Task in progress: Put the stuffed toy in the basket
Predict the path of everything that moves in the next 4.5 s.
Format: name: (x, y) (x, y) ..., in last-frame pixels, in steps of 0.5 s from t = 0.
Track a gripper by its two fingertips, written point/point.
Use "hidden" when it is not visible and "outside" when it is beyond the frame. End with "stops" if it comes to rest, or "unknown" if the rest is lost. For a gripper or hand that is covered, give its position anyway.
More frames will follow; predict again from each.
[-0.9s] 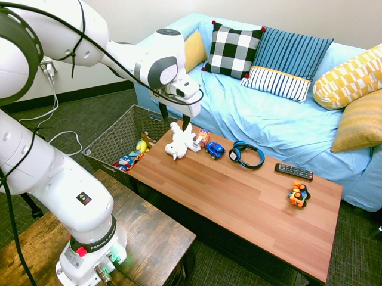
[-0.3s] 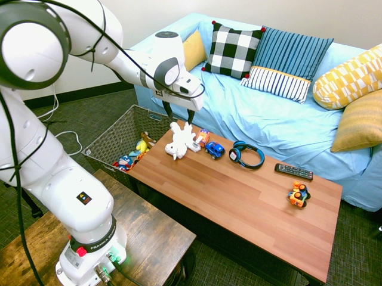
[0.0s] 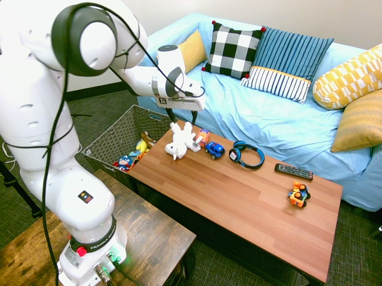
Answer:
white plush unicorn: (181, 141) (181, 141) (181, 141) (181, 141) (182, 142) (181, 142) (167, 124) (137, 119) (133, 136) (135, 136)
gripper: (194, 123)/(177, 122) (189, 130)/(172, 128) (185, 139)/(170, 136) (187, 146)/(172, 143) (185, 148)/(173, 145) (183, 147)/(177, 146) (165, 125)/(163, 125) (135, 119)/(133, 119) (132, 140)/(130, 139) (136, 139)/(132, 138)

